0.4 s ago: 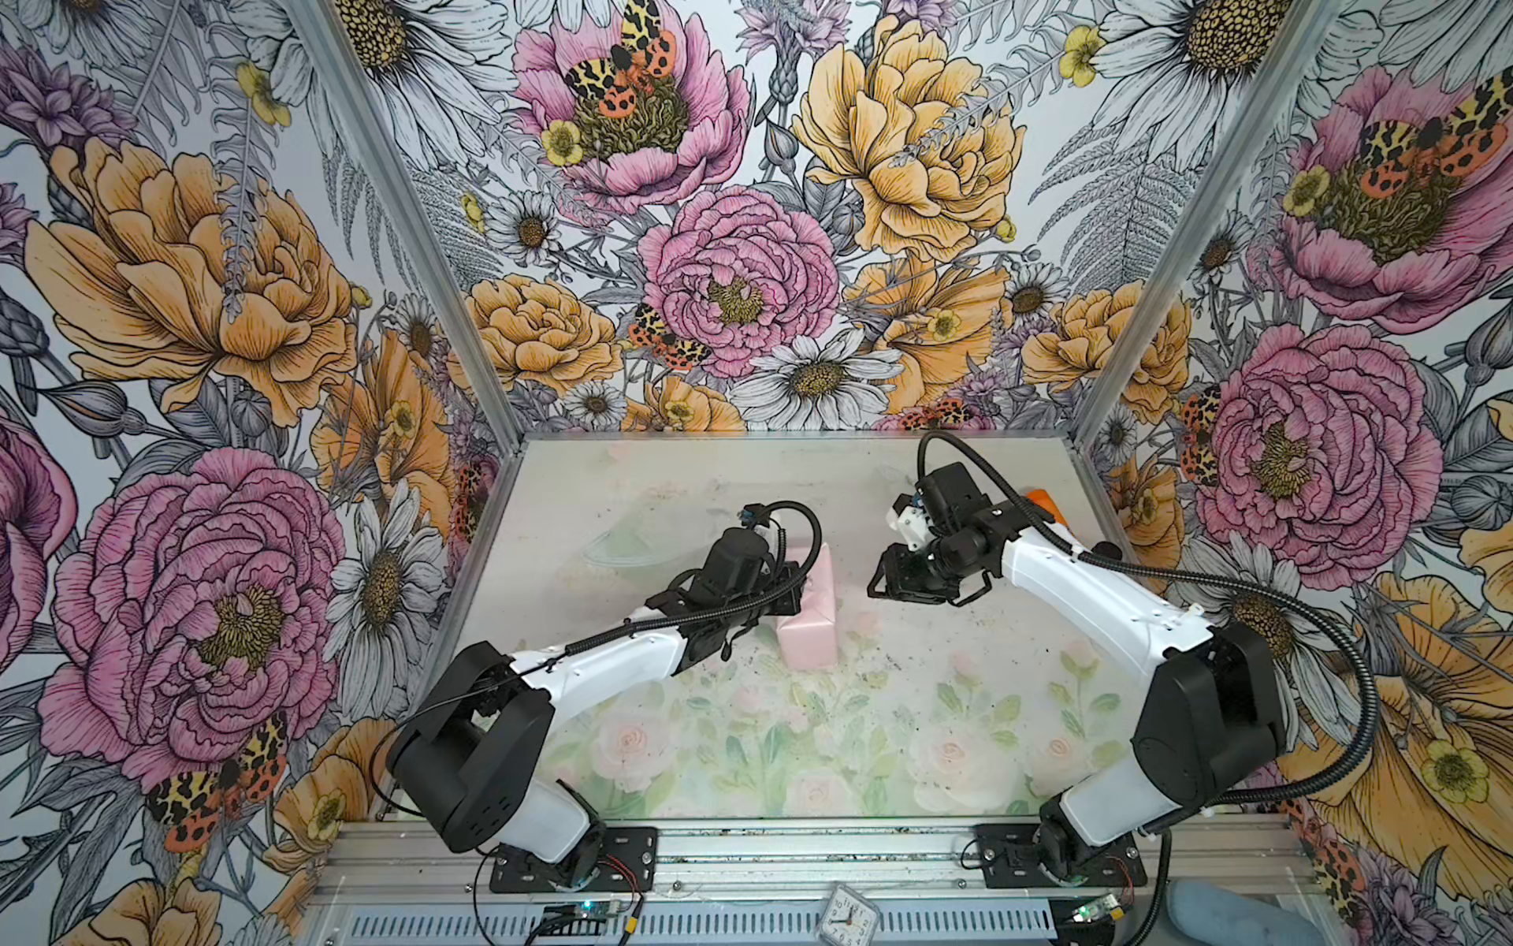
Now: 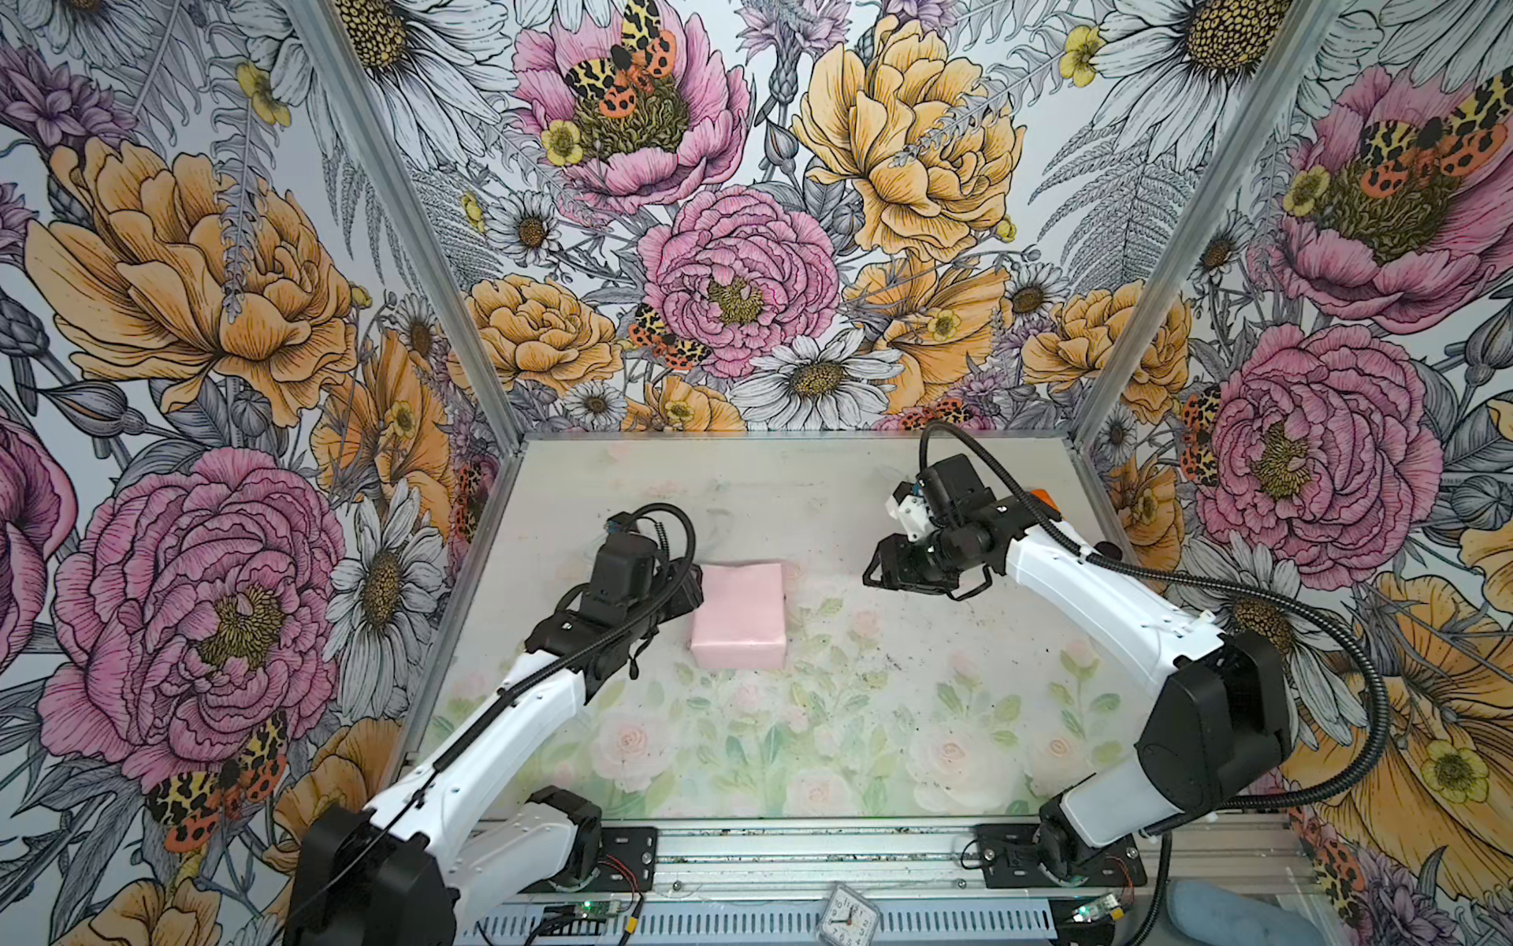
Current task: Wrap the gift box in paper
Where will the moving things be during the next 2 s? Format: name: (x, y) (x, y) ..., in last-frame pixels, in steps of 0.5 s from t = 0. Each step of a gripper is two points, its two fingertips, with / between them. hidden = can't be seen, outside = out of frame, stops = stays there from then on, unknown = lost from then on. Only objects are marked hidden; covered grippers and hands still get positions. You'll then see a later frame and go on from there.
pink wrapped gift box: (738, 615) (728, 615) (787, 599) (823, 589) (823, 589)
robot's left gripper: (672, 586)/(703, 574) (662, 626)/(705, 604) (767, 584)/(818, 578) (600, 553)/(664, 546) (562, 562)/(621, 554)
robot's right gripper: (866, 581)/(894, 584) (856, 573)/(885, 576) (921, 560)/(953, 568) (969, 538)/(1025, 552) (976, 549)/(1033, 552)

